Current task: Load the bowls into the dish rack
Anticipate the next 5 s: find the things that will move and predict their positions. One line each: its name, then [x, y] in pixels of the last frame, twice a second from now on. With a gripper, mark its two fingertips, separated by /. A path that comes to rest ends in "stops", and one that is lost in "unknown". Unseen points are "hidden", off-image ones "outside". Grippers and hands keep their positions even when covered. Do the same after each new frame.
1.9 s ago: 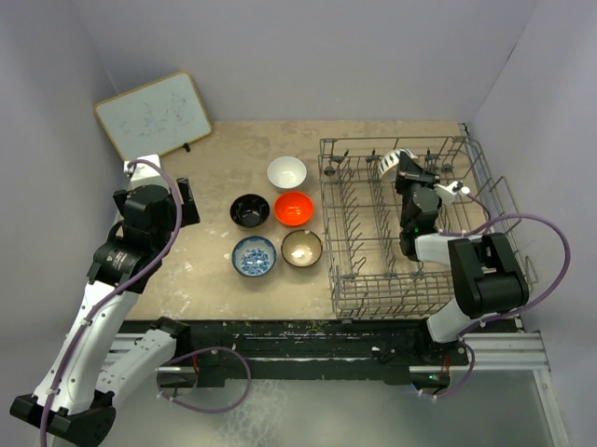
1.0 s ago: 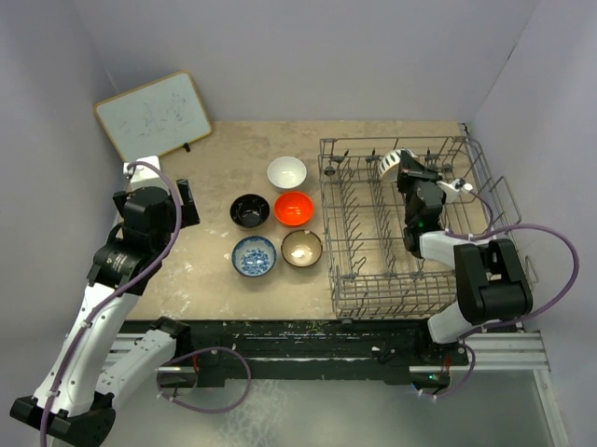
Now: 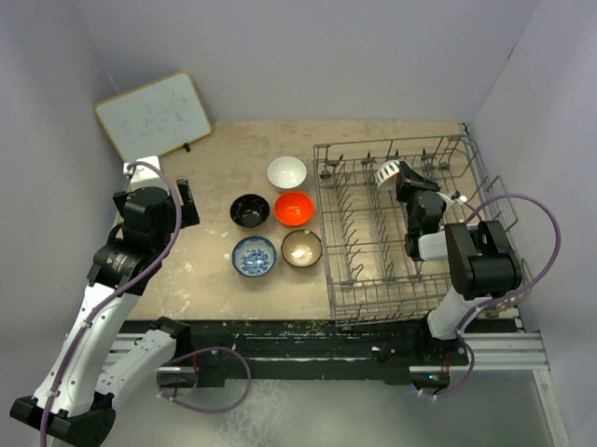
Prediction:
white bowl with dark stripes: [391, 175] [390, 179] [386, 183] [387, 183] [387, 183] [387, 183] [387, 183] [387, 187] [388, 179] [392, 164] [395, 156]
robot's left gripper: [146, 210]/[186, 202] [147, 210]/[186, 202] [147, 210]/[186, 203] [148, 210]/[188, 203] [157, 208]/[196, 202] [159, 208]/[197, 202] [160, 207]/[198, 202] [159, 207]/[198, 202] [158, 208]/[197, 202] [161, 207]/[199, 202] [163, 204]/[202, 199]
robot's right gripper: [400, 163]/[400, 163] [401, 160]/[397, 167] [404, 151]/[403, 154] [406, 128]/[411, 140] [393, 161]/[409, 168] [375, 173]/[389, 176] [378, 174]/[385, 176] [376, 175]/[383, 176] [375, 178]/[375, 179] [391, 153]/[391, 153] [394, 140]/[394, 141]

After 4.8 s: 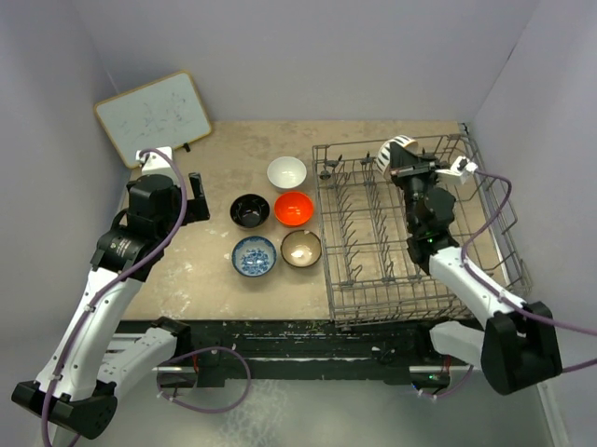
white bowl with dark stripes: [396, 156] [392, 156] [389, 161] [386, 169] [397, 161] [412, 147] [415, 147] [409, 155] [407, 154] [401, 154] [405, 160]
robot's right gripper: [394, 143]/[394, 143] [393, 143]/[393, 143] [391, 149]/[391, 149] [390, 154]/[390, 155] [391, 164]/[391, 164] [404, 143]/[404, 143] [418, 138]/[418, 139] [415, 143]/[415, 143] [415, 141]/[415, 141] [410, 142]/[410, 142] [416, 154]/[416, 154]

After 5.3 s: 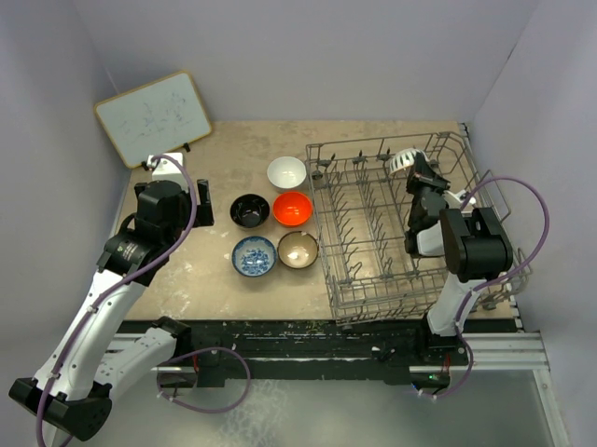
robot's left gripper: [165, 206]/[204, 204] [166, 205]/[205, 203] [166, 205]/[205, 203] [165, 205]/[205, 203] [166, 204]/[205, 202] [174, 197]/[213, 195] [175, 196]/[214, 194] [141, 195]/[185, 190] [116, 204]/[162, 197] stops
robot's right gripper: [419, 155]/[419, 155] [418, 160]/[417, 161] [425, 157]/[420, 167] [443, 135]/[439, 157] [442, 126]/[452, 151] [423, 134]/[445, 153] [395, 140]/[423, 149] [298, 166]/[323, 162] [258, 194]/[276, 186] [263, 214]/[278, 206] [269, 215]/[286, 206]

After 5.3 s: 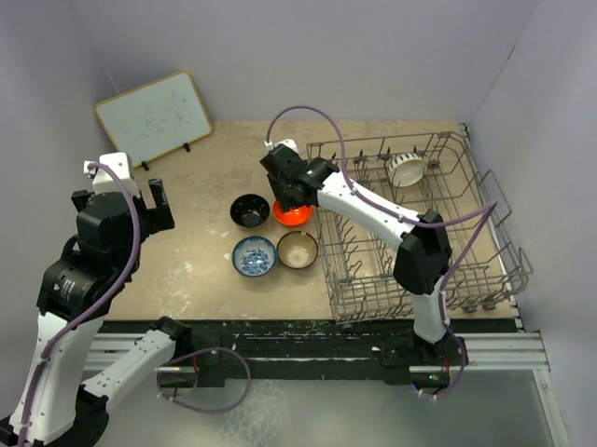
white bowl with dark stripes: [407, 170] [405, 163] [407, 156] [410, 150] [411, 147] stops
grey wire dish rack: [409, 223] [407, 216] [407, 207] [407, 200] [407, 196] stops
robot's left gripper: [114, 208]/[160, 200] [113, 208]/[159, 200] [114, 209]/[160, 203] [115, 210]/[161, 204] [116, 210]/[162, 204] [118, 209]/[164, 204] [118, 210]/[164, 204] [85, 217]/[134, 203] [83, 218]/[132, 204] [81, 220]/[129, 205] [77, 225]/[126, 209]
robot's right gripper: [290, 203]/[308, 196] [295, 181]/[314, 176] [316, 171]/[332, 167] [317, 158]/[319, 158] [316, 138]/[325, 135] [285, 120]/[305, 112] [253, 196]/[269, 186] [259, 226]/[273, 218] [249, 251]/[261, 241] [231, 274]/[244, 261] [234, 276]/[245, 265]

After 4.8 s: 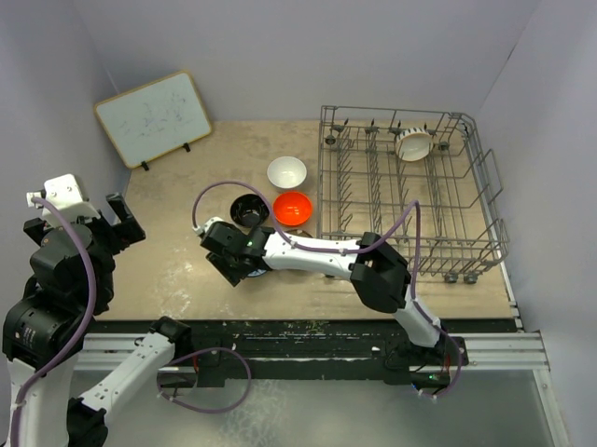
blue floral bowl: [252, 256] [252, 256] [252, 256] [284, 200] [325, 128] [402, 113] [412, 127] [417, 136] [416, 136] [418, 138] [421, 138]
robot's left gripper: [77, 223]/[126, 208] [77, 226]/[126, 210] [78, 226]/[126, 210] [70, 224]/[119, 207] [75, 215]/[125, 200] [94, 203]/[143, 191] [114, 197]/[161, 189] [122, 196]/[167, 189] [127, 195]/[171, 189] stops
robot's right gripper: [233, 276]/[245, 264] [235, 276]/[245, 267] [239, 271]/[239, 270] [218, 241]/[219, 241] [306, 123]/[307, 123] [394, 96]/[395, 97] [423, 107]/[423, 108] [411, 128]/[411, 129] [415, 120]/[415, 120] [416, 126]/[416, 127] [419, 127]/[419, 128]

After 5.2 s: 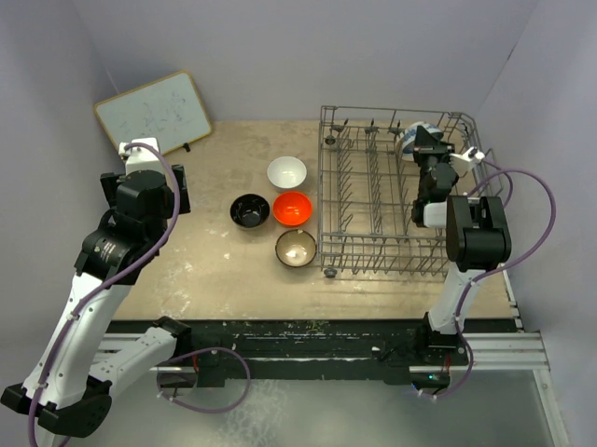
white bowl with dark stripes: [413, 144] [413, 144] [413, 144] [413, 144] [414, 145] [419, 147] [428, 150] stops
blue floral bowl: [422, 138] [419, 130] [414, 134] [410, 144] [410, 146] [415, 149] [423, 153] [429, 150] [442, 148] [442, 151] [438, 154]
robot's right gripper: [419, 127]/[419, 127] [418, 121]/[418, 122] [414, 126]/[414, 127] [411, 134]/[411, 135] [413, 136]/[413, 137] [419, 135]/[419, 136] [429, 144]/[429, 145] [431, 143]/[431, 144] [459, 133]/[459, 133] [447, 140]/[447, 141] [439, 149]/[439, 149]

